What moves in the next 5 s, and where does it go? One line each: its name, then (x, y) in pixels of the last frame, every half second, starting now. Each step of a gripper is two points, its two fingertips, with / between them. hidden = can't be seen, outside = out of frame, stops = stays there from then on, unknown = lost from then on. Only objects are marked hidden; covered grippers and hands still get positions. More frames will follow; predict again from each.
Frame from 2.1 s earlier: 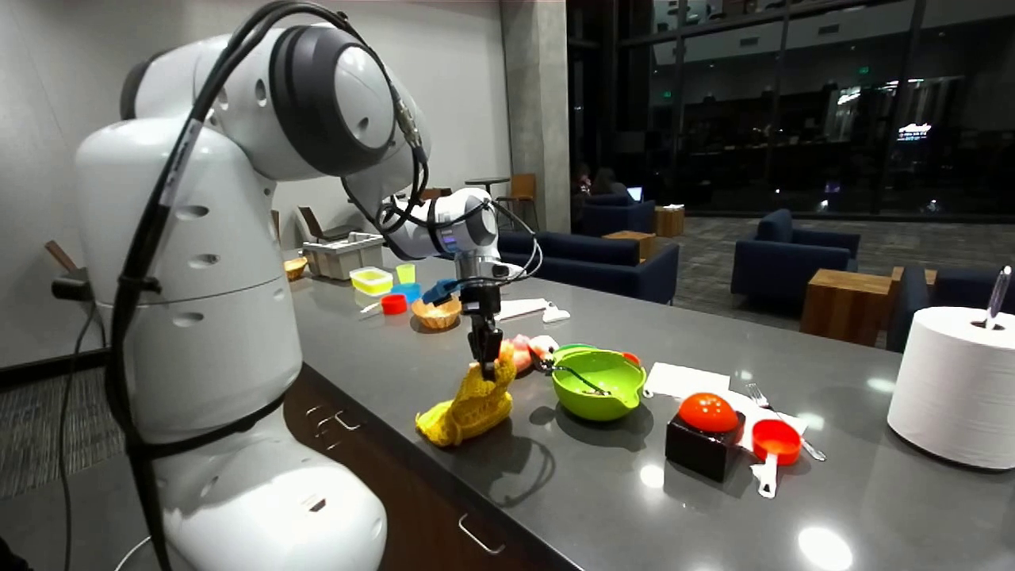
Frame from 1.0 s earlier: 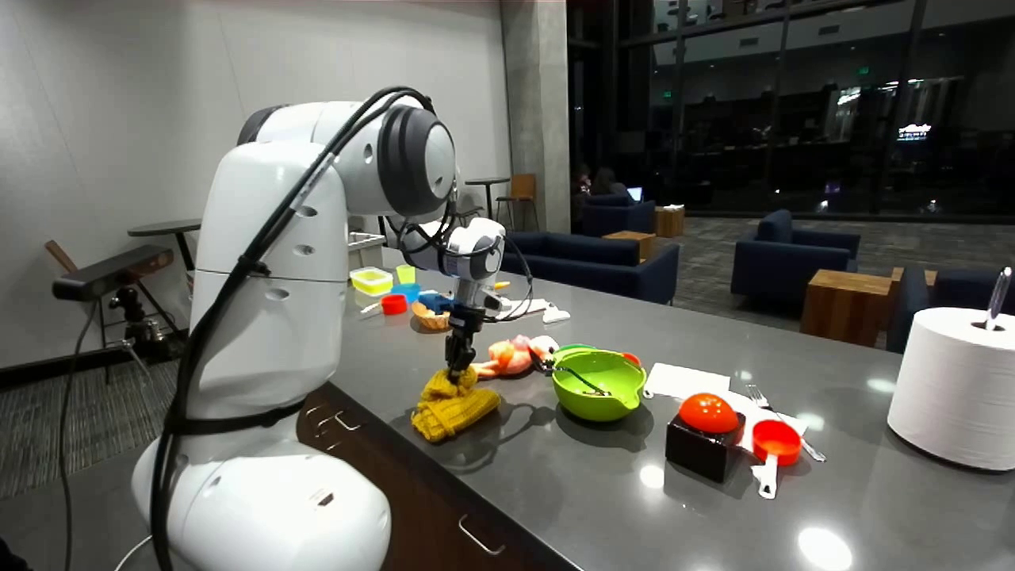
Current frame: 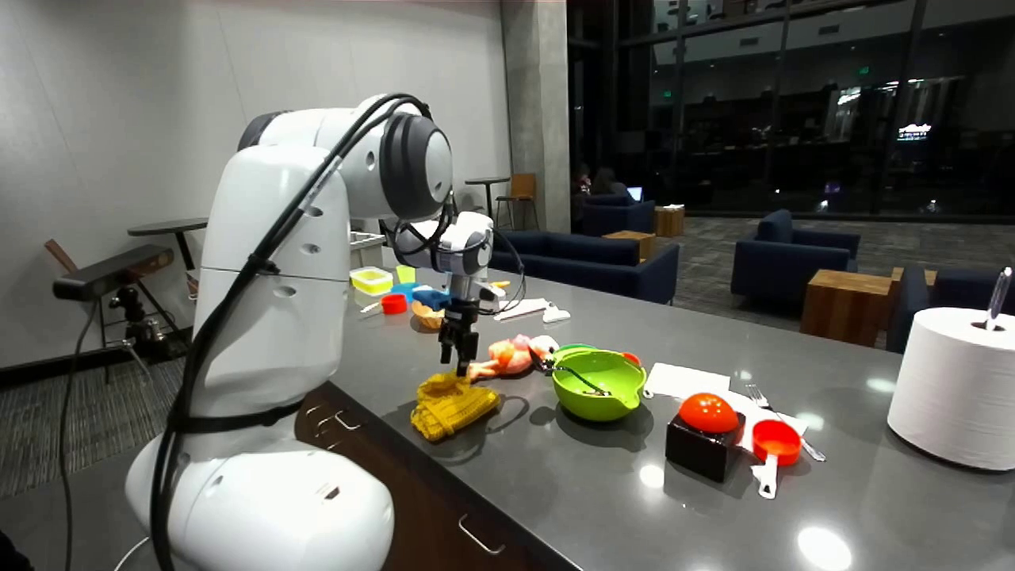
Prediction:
pink flamingo plush toy: (517, 357) (517, 357) (517, 357) (518, 355) (519, 353) (520, 351) (524, 336) (530, 317) (543, 299) (559, 282) (574, 300)
gripper: (461, 375)/(446, 363) (489, 351)/(469, 340) (512, 356)/(490, 345) (523, 359)/(499, 348) (520, 353)/(506, 347) (519, 346)/(510, 342) (520, 333)/(514, 331) (526, 312)/(520, 311) (537, 293)/(530, 292) (552, 275)/(547, 274) (563, 287)/(560, 285)

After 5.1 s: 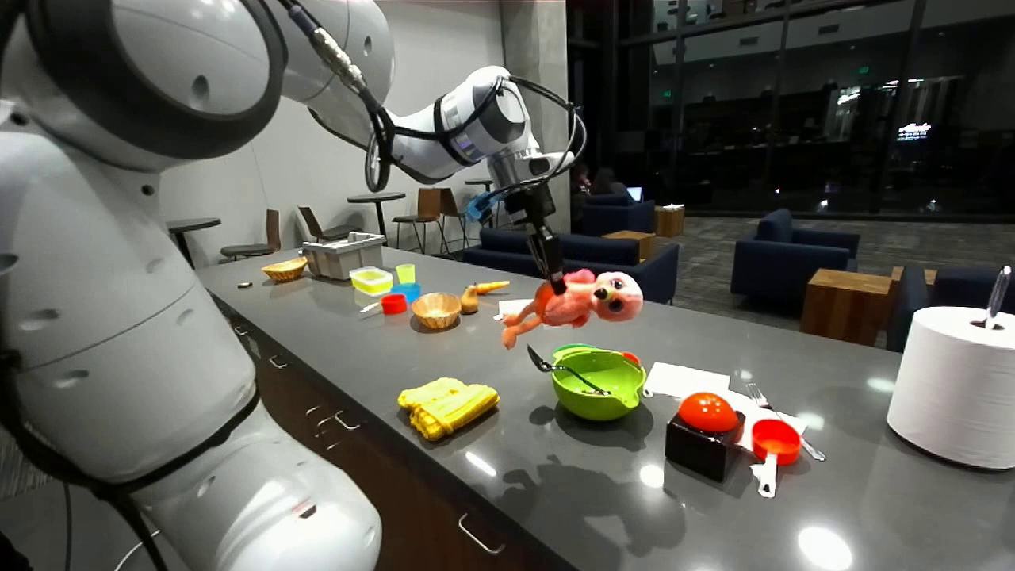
pink flamingo plush toy: (576, 303) (574, 367) (569, 411) (563, 441) (558, 457) stops
gripper: (563, 293)/(560, 292) (560, 355)/(558, 351) (557, 403)/(556, 397) (553, 429)/(552, 421) (550, 445)/(549, 436) (547, 459)/(544, 441) (550, 445)/(541, 414) (556, 402)/(540, 380) (550, 341)/(523, 330) (554, 330)/(520, 328) (565, 333)/(529, 336)

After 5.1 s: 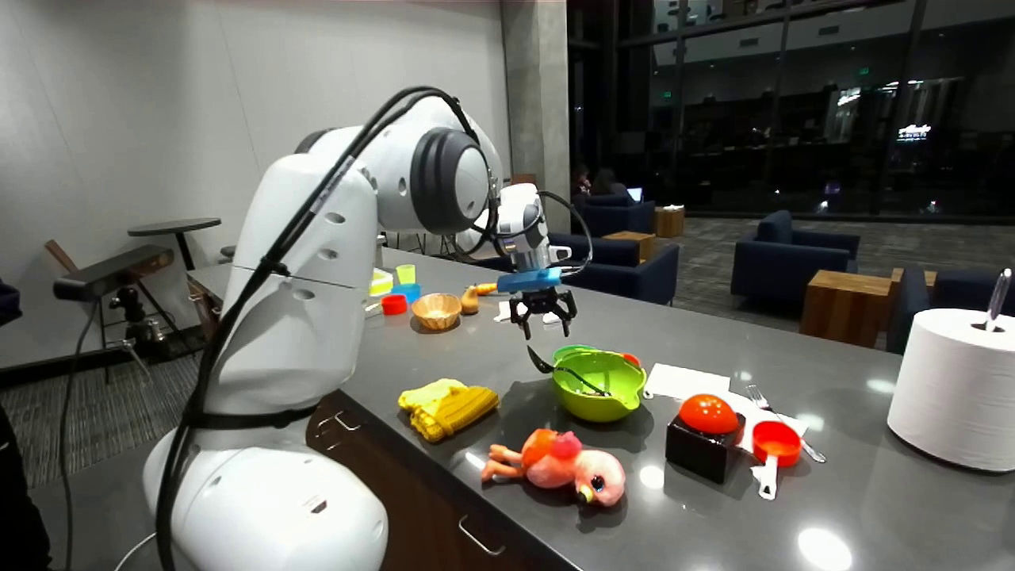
small translucent green bowl: (577, 360) (577, 360) (577, 360) (577, 360) (582, 360) (589, 360) (586, 360) (581, 360) (573, 359) (561, 350) (551, 329)
gripper: (566, 334)/(530, 337) (574, 340)/(539, 344) (582, 347)/(548, 351) (584, 354)/(550, 355) (584, 359)/(554, 358) (577, 363)/(566, 362) (575, 362)/(571, 362) (568, 361)/(566, 361) (559, 360)/(557, 360) (541, 351)/(540, 351) (530, 331)/(528, 332)

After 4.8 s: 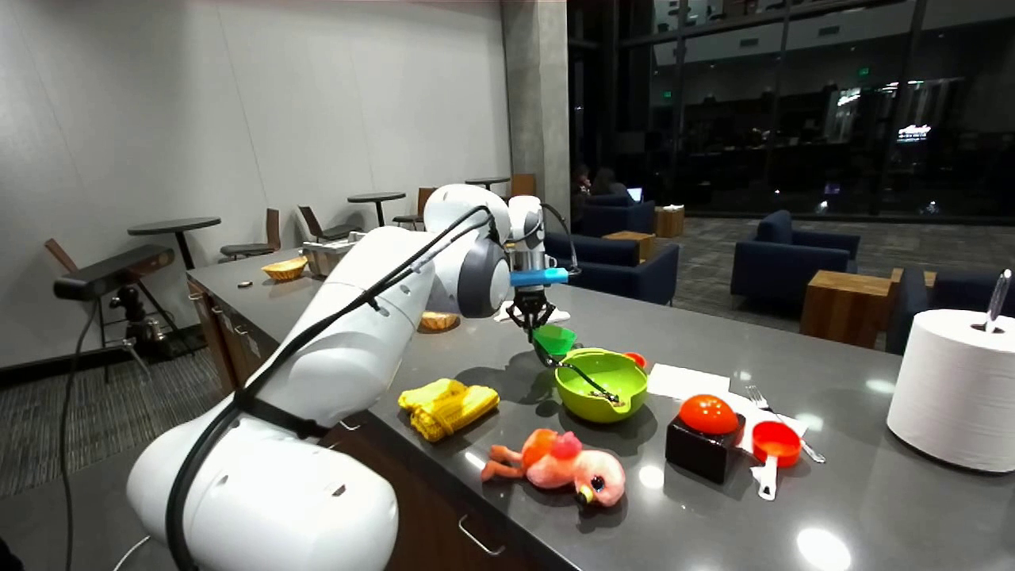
small translucent green bowl: (553, 341) (547, 311) (544, 292) (544, 309) (514, 357) (481, 410) (461, 431) (470, 411) (482, 401) (491, 404) (498, 408)
gripper: (533, 340)/(532, 340) (526, 312)/(525, 312) (525, 291)/(524, 291) (529, 309)/(528, 308) (511, 348)/(511, 348) (478, 404)/(477, 404) (459, 428)/(458, 427) (463, 399)/(463, 398) (472, 391)/(471, 391) (480, 395)/(479, 395) (485, 399)/(483, 398)

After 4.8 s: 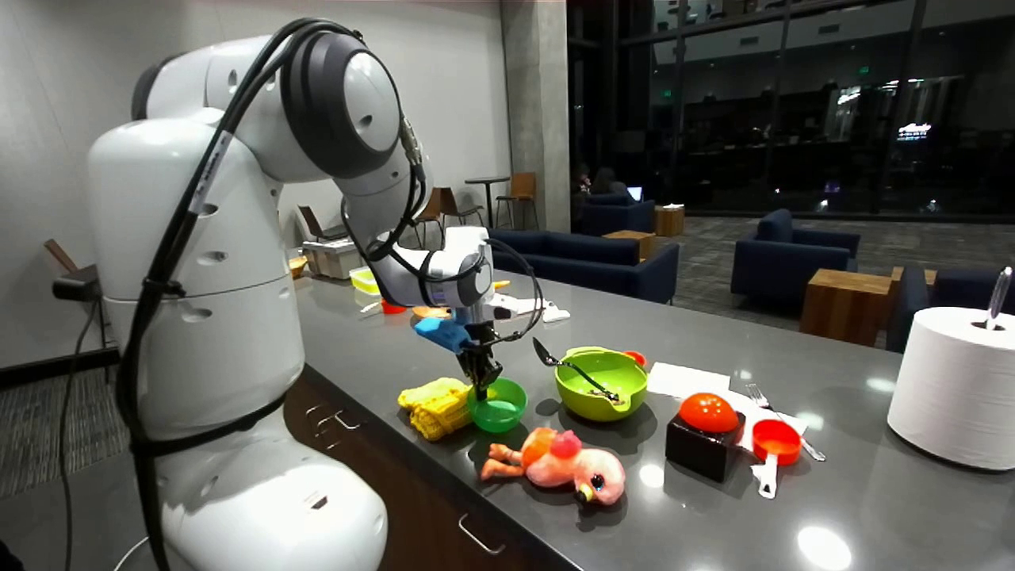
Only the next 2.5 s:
gripper: (482, 398)/(481, 397) (490, 402)/(483, 398) (499, 401)/(477, 391) (513, 388)/(484, 376) (529, 375)/(501, 363) (540, 365)/(513, 352)

